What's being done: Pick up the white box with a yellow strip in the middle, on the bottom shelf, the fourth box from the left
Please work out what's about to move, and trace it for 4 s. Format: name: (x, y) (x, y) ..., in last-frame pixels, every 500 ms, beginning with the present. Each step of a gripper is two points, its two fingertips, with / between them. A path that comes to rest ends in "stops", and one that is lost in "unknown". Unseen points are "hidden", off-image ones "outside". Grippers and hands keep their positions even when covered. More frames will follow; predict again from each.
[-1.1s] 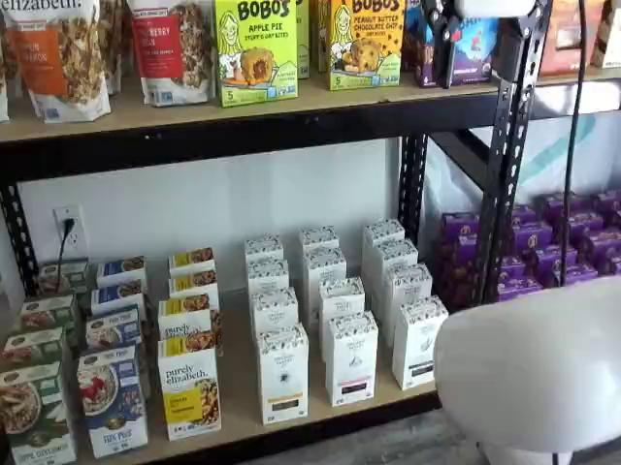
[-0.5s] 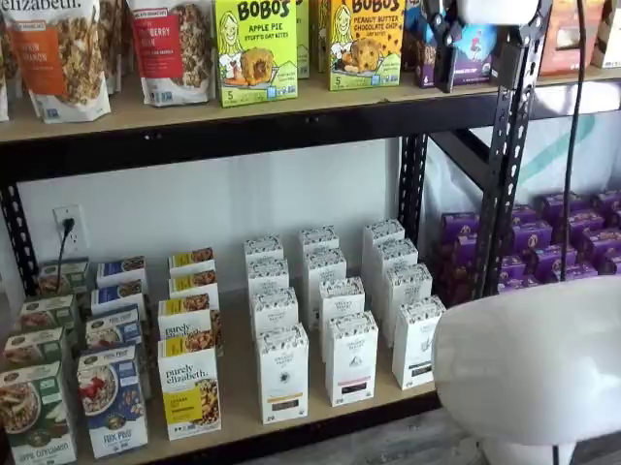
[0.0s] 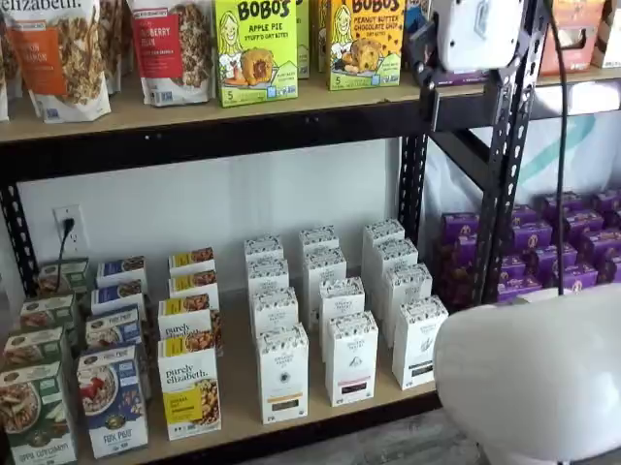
gripper: (428, 125)/(485, 120) (410, 162)/(463, 155) (390, 184)/(441, 173) (365, 203)/(413, 193) (339, 226)/(386, 215) (327, 254)/(372, 244) (311, 290)/(355, 280) (302, 301)/(344, 291) (294, 304)/(334, 295)

